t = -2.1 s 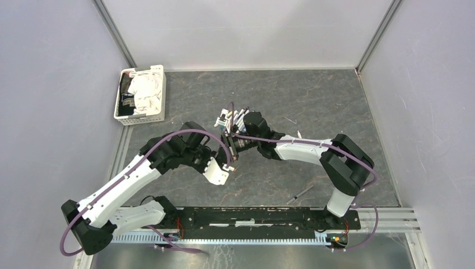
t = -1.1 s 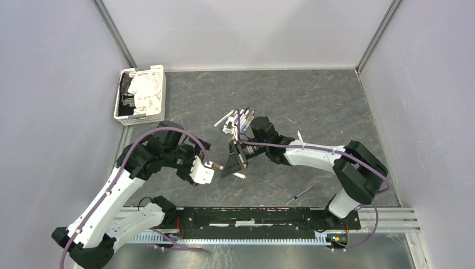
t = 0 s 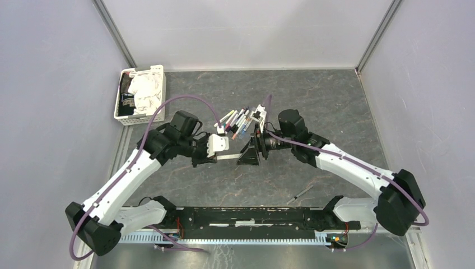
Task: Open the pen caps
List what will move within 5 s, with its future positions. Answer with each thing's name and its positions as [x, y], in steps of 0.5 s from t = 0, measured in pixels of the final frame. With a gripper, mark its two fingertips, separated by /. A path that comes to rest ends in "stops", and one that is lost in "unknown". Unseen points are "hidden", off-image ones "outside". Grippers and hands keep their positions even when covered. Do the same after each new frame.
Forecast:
white marker with brown tip: [229, 156] [240, 141] [246, 125] [245, 114] [243, 107] [268, 85] hidden hidden hidden [275, 148] [277, 145]
brown marker cap: hidden hidden hidden hidden hidden [223, 148] hidden hidden hidden [194, 162] [194, 162]
robot's left gripper: [217, 160]/[217, 160] [229, 151]/[229, 151] [235, 141]/[235, 141] [236, 131]/[236, 131] [235, 125]/[235, 125] [227, 150]/[227, 151] [215, 147]/[215, 147] [199, 155]/[199, 155] [195, 156]/[198, 161] [193, 145]/[199, 155] [190, 141]/[196, 156]
robot's right gripper: [237, 162]/[240, 153] [241, 146]/[249, 134] [232, 130]/[237, 123] [229, 114]/[230, 113] [227, 107]/[228, 106] [264, 75]/[265, 75] [264, 104]/[265, 104] [274, 123]/[276, 122] [265, 118]/[267, 118] [274, 150]/[276, 149] [275, 145]/[281, 143]

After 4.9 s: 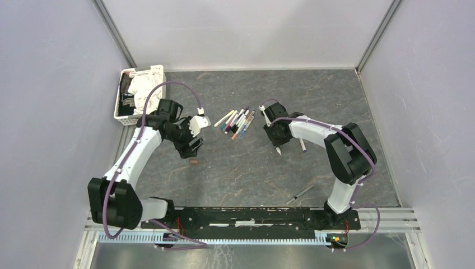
thin dark grey pen: [301, 195] [301, 195] [301, 195] [295, 191] [290, 188] [287, 180] [281, 181] [261, 171] [239, 141] [222, 118] [220, 117]
translucent grey pen cap: [290, 201] [290, 201] [290, 201] [288, 200] [286, 197] [287, 191] [284, 191] [264, 181] [238, 153] [219, 131] [215, 127]
robot's left gripper: [190, 140]/[196, 154] [191, 134]/[197, 149] [188, 120]/[197, 139] [185, 117]/[195, 136] [185, 117]/[195, 136] [185, 117]/[195, 136] [184, 116]/[195, 135] [193, 119]/[205, 135] [206, 129]/[216, 140] [215, 132]/[220, 140] [220, 138]/[220, 138]
robot's right gripper: [275, 146]/[279, 144] [274, 142]/[287, 139] [295, 187]/[309, 188] [296, 191]/[307, 193] [292, 179]/[297, 180] [287, 176]/[291, 176] [279, 174]/[279, 174] [250, 151]/[250, 151] [232, 110]/[232, 110] [224, 108]/[224, 108] [225, 109]/[225, 109]

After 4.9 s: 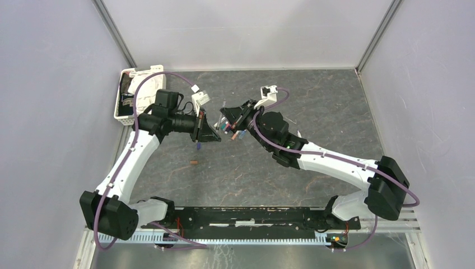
thin dark grey pen: [221, 117] [217, 117] hidden hidden hidden hidden [231, 161] [229, 162] [247, 166] [266, 148] hidden
robot's left gripper: [221, 139]/[221, 139] [211, 137]/[211, 137] [198, 151]/[198, 151] [197, 152]/[197, 152] [198, 153]/[198, 153] [209, 146]/[205, 163] [216, 156]/[213, 169] [213, 160]/[213, 161] [202, 160]/[202, 161] [190, 148]/[190, 149] [189, 141]/[190, 142]
robot's right gripper: [223, 108]/[223, 108] [228, 114]/[238, 114] [230, 128]/[239, 124] [216, 156]/[221, 152] [206, 159]/[207, 159] [222, 166]/[222, 166] [220, 162]/[220, 162] [217, 164]/[217, 164] [238, 169]/[238, 169] [263, 144]/[263, 144] [285, 132]/[285, 132]

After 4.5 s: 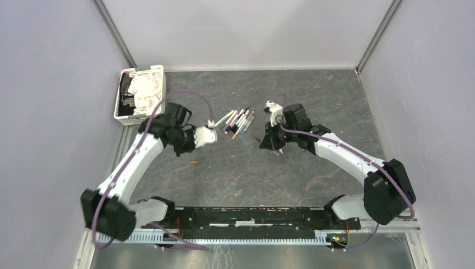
thin dark grey pen: [267, 146] hidden hidden hidden hidden [282, 143] stops
marker with light blue cap: [247, 126] [247, 126] [247, 126] [247, 126] [247, 126] [247, 126] [247, 125] [248, 125] [252, 127] [256, 128] [258, 129]
robot's left gripper: [191, 149]/[191, 151] [189, 141]/[189, 142] [190, 146]/[190, 147] [186, 141]/[193, 146] [168, 105]/[186, 117] [153, 103]/[175, 112] [167, 114]/[186, 124] [172, 119]/[190, 130] [173, 121]/[191, 132] [174, 123]/[191, 134] [176, 125]/[193, 136]
robot's right gripper: [261, 146]/[261, 146] [284, 132]/[284, 132] [287, 137]/[287, 137] [286, 138]/[288, 138] [284, 135]/[291, 136] [281, 132]/[291, 131] [250, 124]/[256, 123] [249, 125]/[256, 125] [248, 123]/[255, 123] [255, 123]/[258, 123] [259, 125]/[259, 125]

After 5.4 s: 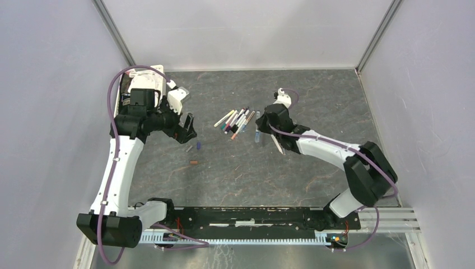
marker with light blue cap: [258, 127] [227, 124] [224, 121] [223, 123] [214, 140] [209, 153] [212, 156] [218, 156] [223, 157] stops
robot's left gripper: [181, 121]/[196, 134] [212, 131]/[222, 145] [220, 134]/[227, 143] [219, 139]/[220, 140] [197, 149]/[198, 150] [191, 157]/[190, 158] [192, 157]/[191, 159] [191, 156]/[191, 159] [204, 145]/[202, 165] [208, 152]/[207, 161] [208, 156]/[208, 158]
robot's right gripper: [258, 121]/[258, 121] [228, 118]/[228, 118] [224, 117]/[224, 117] [226, 119]/[226, 119] [231, 110]/[240, 110] [214, 152]/[219, 150] [204, 157]/[209, 156] [202, 163]/[202, 162] [221, 161]/[221, 161] [218, 159]/[218, 159] [215, 160]/[214, 159]

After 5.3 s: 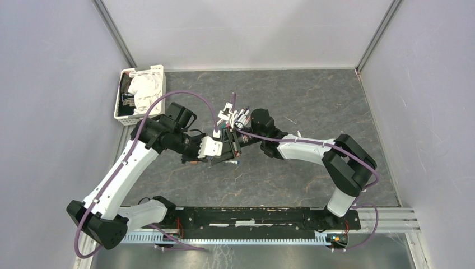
marker with light blue cap: [225, 161] [222, 159] [220, 160] [219, 160] [221, 164] [249, 186] [234, 173] [225, 168] stops
robot's left gripper: [208, 158]/[208, 160] [209, 154]/[207, 165] [207, 157]/[206, 159] [205, 158]/[204, 160] [205, 155]/[204, 157] [186, 150]/[186, 150] [209, 157]/[203, 172] [211, 161]/[209, 167] [209, 163]/[208, 165] [210, 164]/[209, 167] [210, 166]/[209, 169]
robot's right gripper: [212, 163]/[212, 162] [212, 163]/[212, 163] [210, 163]/[210, 163] [205, 163]/[205, 163] [211, 162]/[211, 162] [248, 192]/[248, 192] [217, 173]/[217, 173] [211, 168]/[211, 168] [213, 172]/[214, 170] stops

